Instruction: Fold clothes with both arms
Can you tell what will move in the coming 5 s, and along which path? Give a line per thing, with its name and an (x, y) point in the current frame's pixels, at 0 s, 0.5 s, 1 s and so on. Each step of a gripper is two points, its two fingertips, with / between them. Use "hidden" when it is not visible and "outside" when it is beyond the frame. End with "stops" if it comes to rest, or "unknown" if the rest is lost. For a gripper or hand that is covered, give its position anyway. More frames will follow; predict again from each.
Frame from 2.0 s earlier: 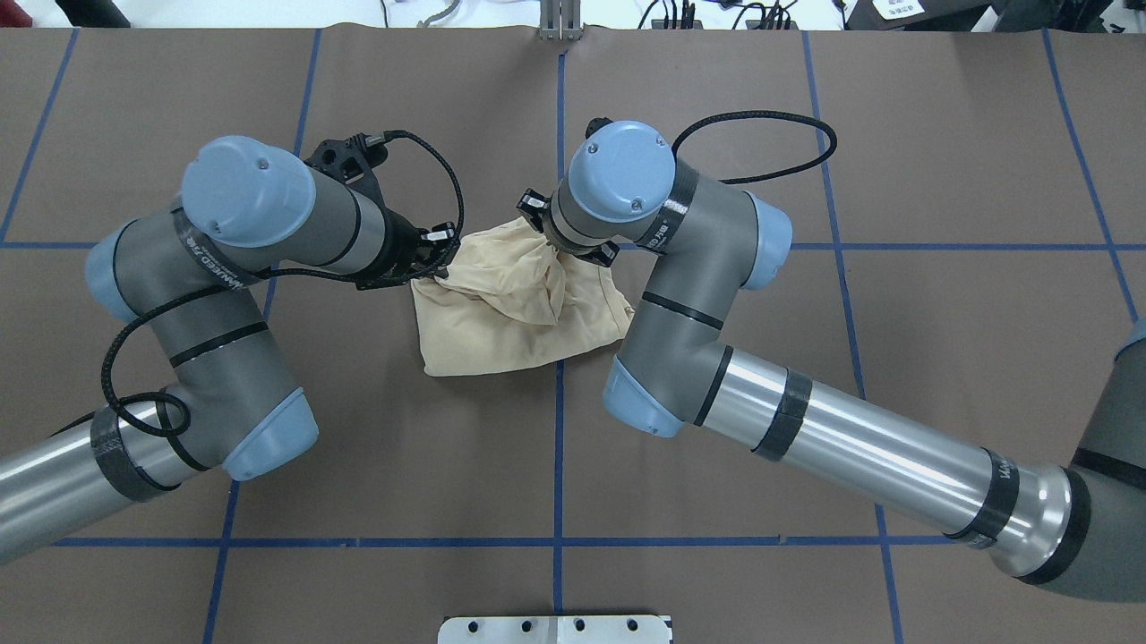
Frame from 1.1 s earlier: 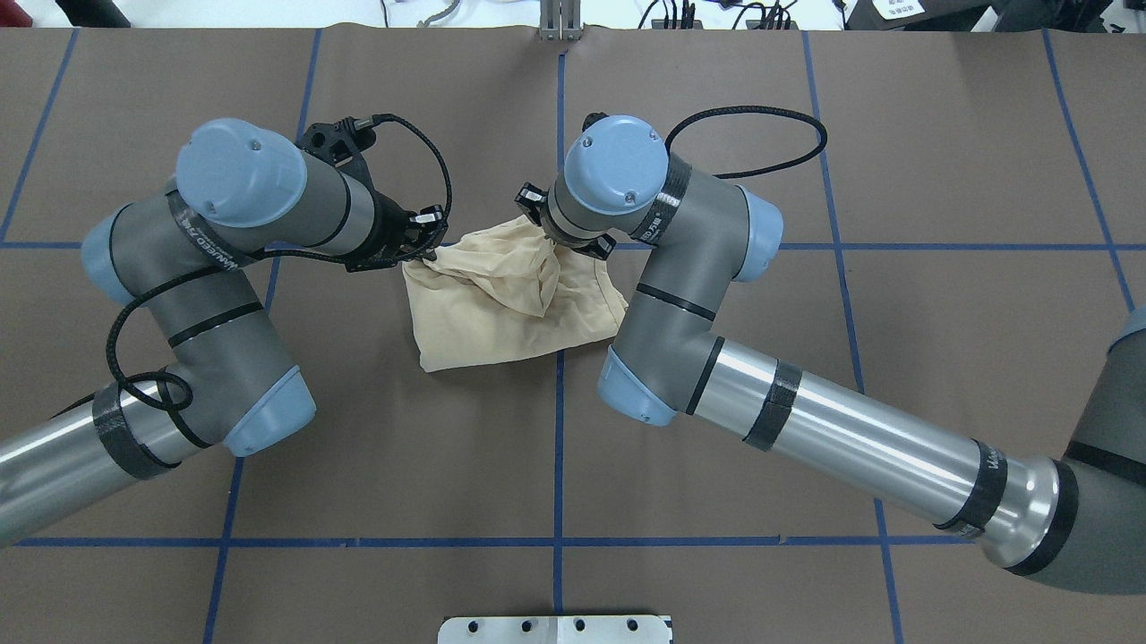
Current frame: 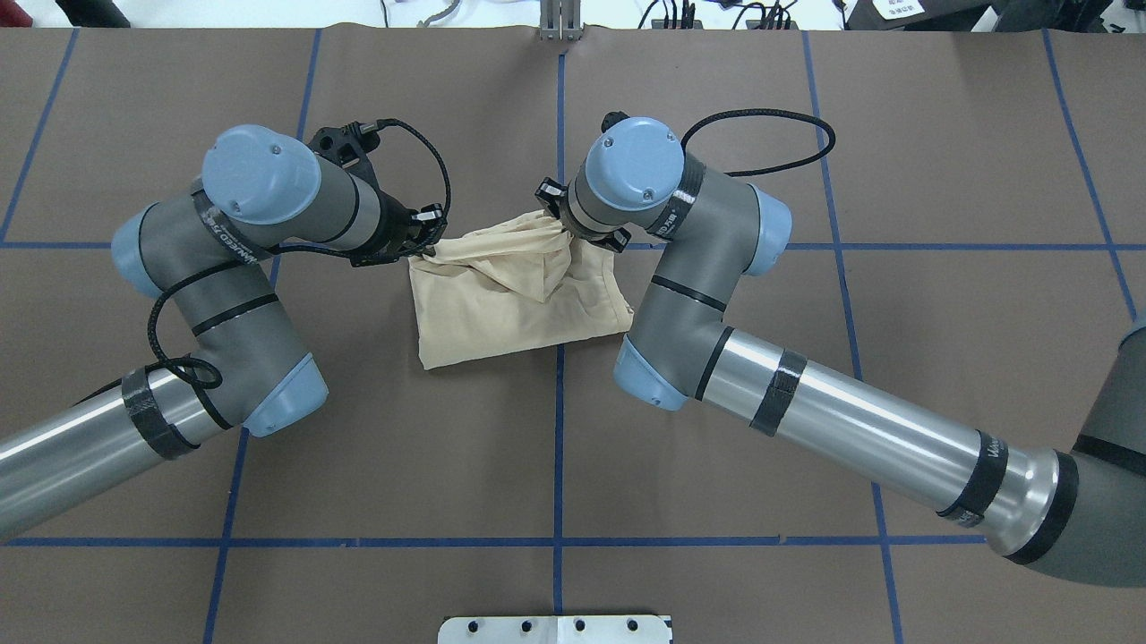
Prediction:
robot's left gripper: (431, 250)/(433, 249) (430, 251)/(434, 249) (406, 259)/(451, 239) (380, 245)/(439, 219) (308, 234)/(370, 213) (270, 226)/(332, 207) (265, 227)/(328, 209) (261, 231)/(323, 212) (252, 224)/(315, 205) (233, 202)/(296, 184) (154, 156)/(220, 150)
robot's right gripper: (568, 230)/(571, 232) (562, 225)/(566, 228) (542, 202)/(581, 229) (521, 202)/(577, 236) (495, 273)/(561, 289) (492, 319)/(559, 314) (483, 305)/(547, 297) (479, 255)/(538, 249) (481, 181)/(538, 177) (484, 139)/(548, 136) (566, 75)/(637, 72)

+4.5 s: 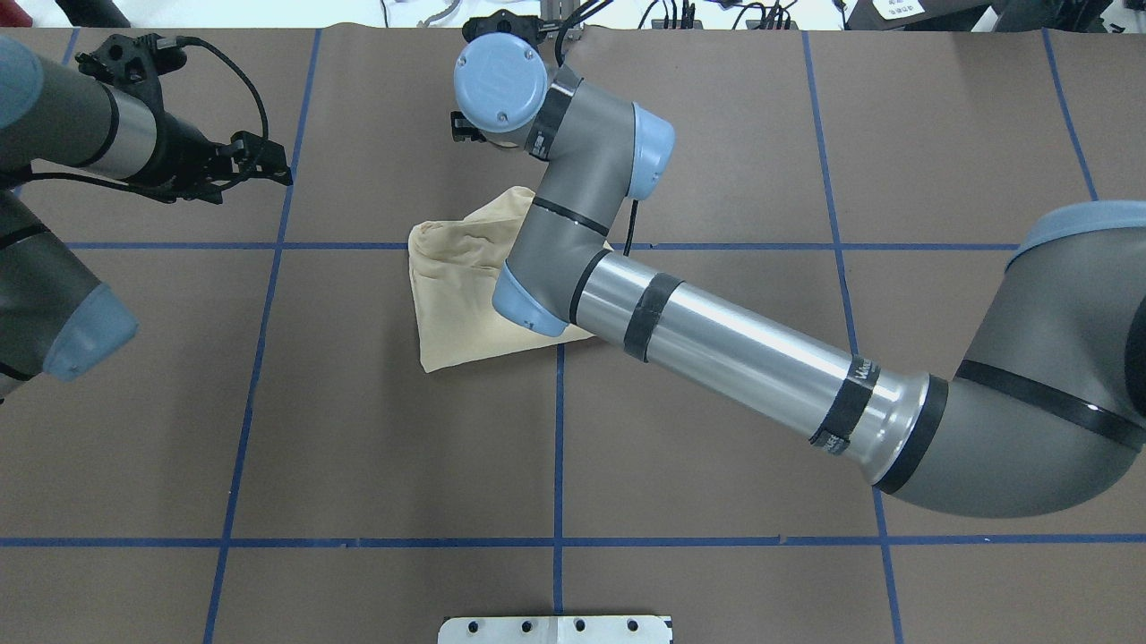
robot's left gripper: (233, 202)/(296, 184) (153, 156)/(220, 149) (90, 108)/(157, 107) (53, 123)/(120, 124) outside/(14, 142) outside outside outside outside outside outside
robot's right gripper: (484, 139)/(548, 135) (567, 74)/(638, 72) (751, 54)/(825, 55) (943, 56)/(1017, 53) (1124, 101)/outside outside outside outside outside outside outside

